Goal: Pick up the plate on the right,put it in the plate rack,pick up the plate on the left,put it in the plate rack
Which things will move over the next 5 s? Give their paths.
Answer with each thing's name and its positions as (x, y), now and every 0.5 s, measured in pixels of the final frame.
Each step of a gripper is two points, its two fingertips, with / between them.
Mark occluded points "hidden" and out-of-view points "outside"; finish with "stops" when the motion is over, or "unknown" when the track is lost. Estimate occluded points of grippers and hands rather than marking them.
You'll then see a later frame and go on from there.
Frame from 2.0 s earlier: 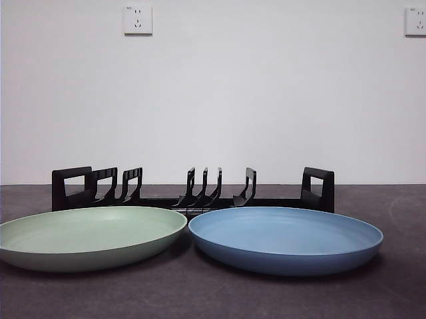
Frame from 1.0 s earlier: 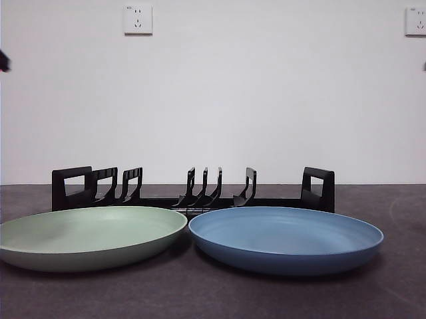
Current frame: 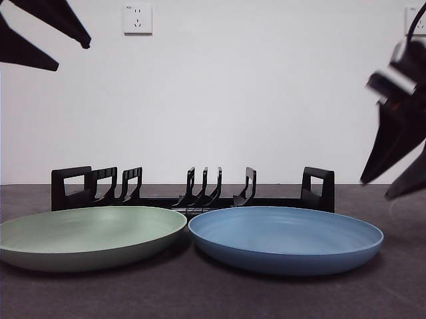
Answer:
blue plate: (286, 241) (287, 223) (290, 173) (268, 134) (247, 125) (200, 83) (150, 76) (120, 93) (125, 128) (121, 150) (121, 150)
left gripper: (57, 67)/(88, 45) (88, 73)/(117, 58) (131, 77)/(150, 67) (183, 146)/(196, 112) (195, 156)/(202, 142) (209, 85)/(217, 78) (163, 51)/(166, 45) (126, 62)/(128, 57) (133, 97)/(135, 93) (123, 114)/(128, 109) (92, 39)/(113, 31)
right gripper: (363, 181)/(387, 197) (353, 216)/(377, 224) (359, 168)/(365, 171) (338, 122)/(345, 127) (330, 101)/(340, 116) (329, 6)/(346, 24) (343, 0)/(358, 13) (343, 0)/(358, 13) (343, 0)/(358, 13) (336, 7)/(352, 23) (264, 71)/(293, 98)

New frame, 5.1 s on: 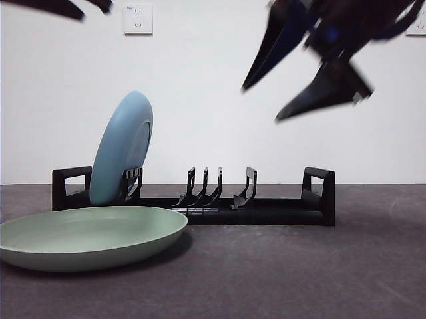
green plate: (90, 239) (90, 239) (90, 238) (103, 223) (163, 146) (186, 118) (211, 104) (255, 72) (246, 94) (238, 129) (241, 143)
left gripper: (83, 17)/(109, 9) outside outside outside (121, 86)/(135, 62) (157, 143)/(166, 118) (205, 102)/(211, 93) (265, 41)/(269, 34) (256, 61)/(258, 56) (251, 98)/(253, 93) (242, 86)/(249, 80)
right gripper: (244, 89)/(277, 119) (185, 192)/(219, 211) (176, 224)/(194, 234) (197, 215)/(202, 217) (246, 133)/(251, 135) (269, 83)/(282, 91) (273, 65)/(294, 80) outside outside outside outside

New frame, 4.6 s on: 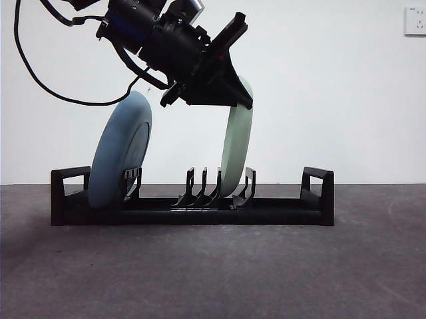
green plate: (236, 137) (242, 145) (247, 154) stops
left gripper: (250, 107)/(252, 102) (240, 80)/(248, 74) (231, 54)/(244, 47) outside (10, 0)/(21, 3) outside outside outside outside outside outside

